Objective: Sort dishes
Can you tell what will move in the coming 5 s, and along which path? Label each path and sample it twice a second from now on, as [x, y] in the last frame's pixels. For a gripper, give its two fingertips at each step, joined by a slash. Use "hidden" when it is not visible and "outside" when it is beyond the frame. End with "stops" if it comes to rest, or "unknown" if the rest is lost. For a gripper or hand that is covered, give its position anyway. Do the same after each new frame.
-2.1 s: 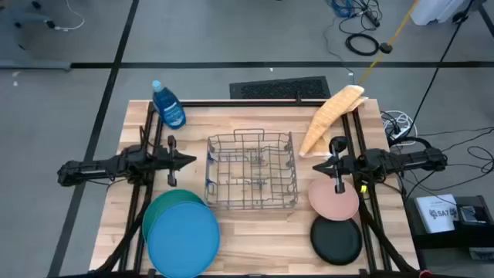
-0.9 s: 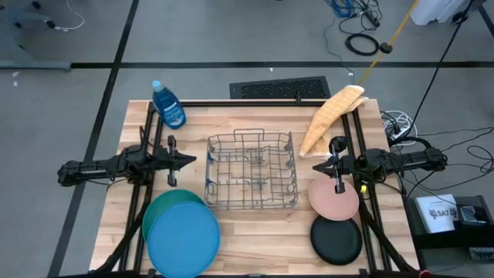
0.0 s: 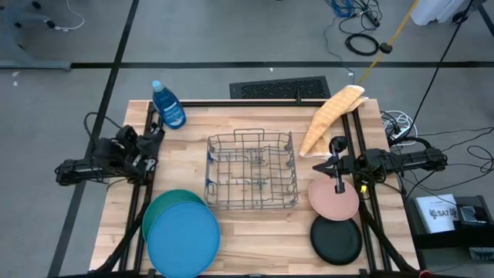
robot's left gripper: [165, 137]/[165, 137] [174, 158]/[171, 164] [176, 177]/[174, 182] [170, 188]/[170, 193] [172, 200]/[172, 205] [169, 208]/[169, 214] [168, 208]/[169, 213] [167, 207]/[168, 213] [168, 203]/[169, 208] [171, 210]/[172, 215] [166, 215]/[167, 220]
robot's right gripper: [313, 168]/[312, 168] [313, 168]/[312, 168] [341, 144]/[341, 143] [317, 137]/[317, 136] [284, 139]/[284, 138] [262, 143]/[262, 143] [256, 148]/[256, 147] stops

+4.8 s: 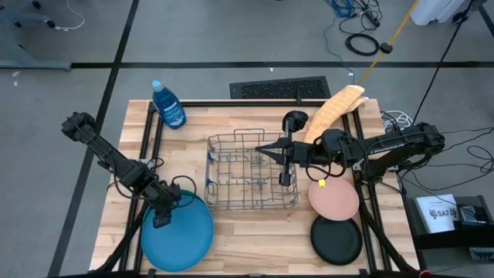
robot's left gripper: [170, 213]/[170, 218] [170, 203]/[170, 209] [167, 200]/[168, 206] [168, 197]/[168, 203] [169, 196]/[170, 202] [171, 197]/[172, 203] [171, 195]/[173, 204] [171, 195]/[172, 204] [172, 197]/[173, 206] [175, 198]/[176, 206] [176, 201]/[176, 201]

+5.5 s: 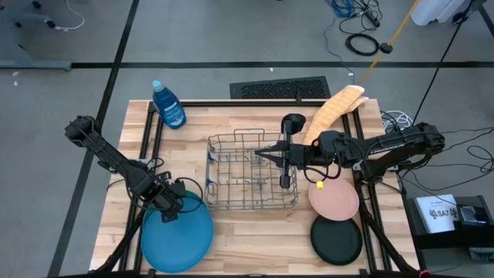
robot's left gripper: [177, 200]/[177, 200] [177, 199]/[177, 199] [178, 196]/[178, 197] [175, 189]/[175, 189] [187, 226]/[186, 234] [180, 259]/[179, 272] [175, 258]/[178, 269] [182, 268]/[186, 276] [185, 260]/[189, 266] [187, 270]/[187, 271] [190, 270]/[190, 270]
robot's right gripper: [255, 152]/[255, 152] [242, 185]/[242, 185] [237, 186]/[237, 185] stops

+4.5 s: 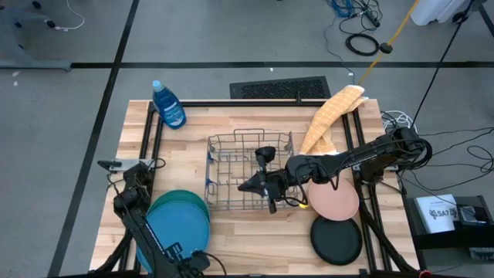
blue plate: [172, 240] [184, 238] [195, 219] [195, 192] [192, 163] [203, 155] [218, 152] [225, 150] [221, 148] [217, 146] [215, 149]
robot's left gripper: [187, 270]/[187, 271] [190, 269]/[190, 269] [185, 246]/[185, 246] [183, 181]/[183, 181] [192, 192]/[192, 192] [196, 190]/[196, 190] [201, 194]/[201, 194] [227, 172]/[227, 172] [220, 170]/[220, 170] [213, 171]/[213, 171] [212, 171]/[212, 171]
robot's right gripper: [238, 189]/[238, 188] [239, 187]/[239, 186] [251, 177]/[251, 176] [259, 176]/[259, 176] [259, 176]/[259, 176] [259, 176]/[259, 175] [259, 175]/[259, 174] [260, 175]/[260, 175] [265, 173]/[265, 172] stops

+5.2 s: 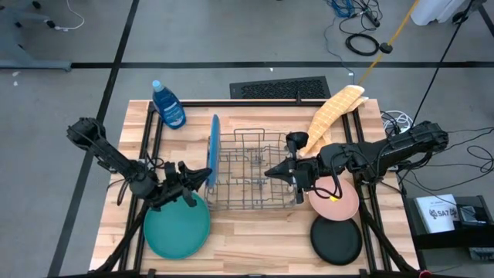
blue plate: [214, 150] [215, 150] [211, 152] [208, 155] [206, 156] stops
robot's left gripper: [211, 170]/[211, 170] [210, 170]/[210, 170] [210, 172]/[210, 173] [206, 177]/[207, 179] [203, 181]/[204, 183] [202, 181]/[204, 187] [200, 182]/[203, 191] [190, 182]/[195, 194] [179, 204]/[181, 220] [212, 234]/[210, 255] [208, 242]/[212, 256]

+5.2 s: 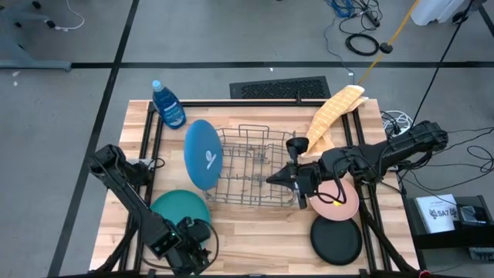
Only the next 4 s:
teal plate: [177, 224] [177, 224] [181, 222] [183, 226] [203, 201] [224, 176] [238, 156] [233, 150] [226, 148]
robot's left gripper: [205, 240]/[211, 253] [198, 241]/[204, 251] [199, 248]/[199, 249] [193, 252]/[193, 252] [183, 243]/[183, 243] [211, 201]/[211, 201] [238, 186]/[238, 186] [229, 171]/[229, 171] [227, 168]/[227, 168]

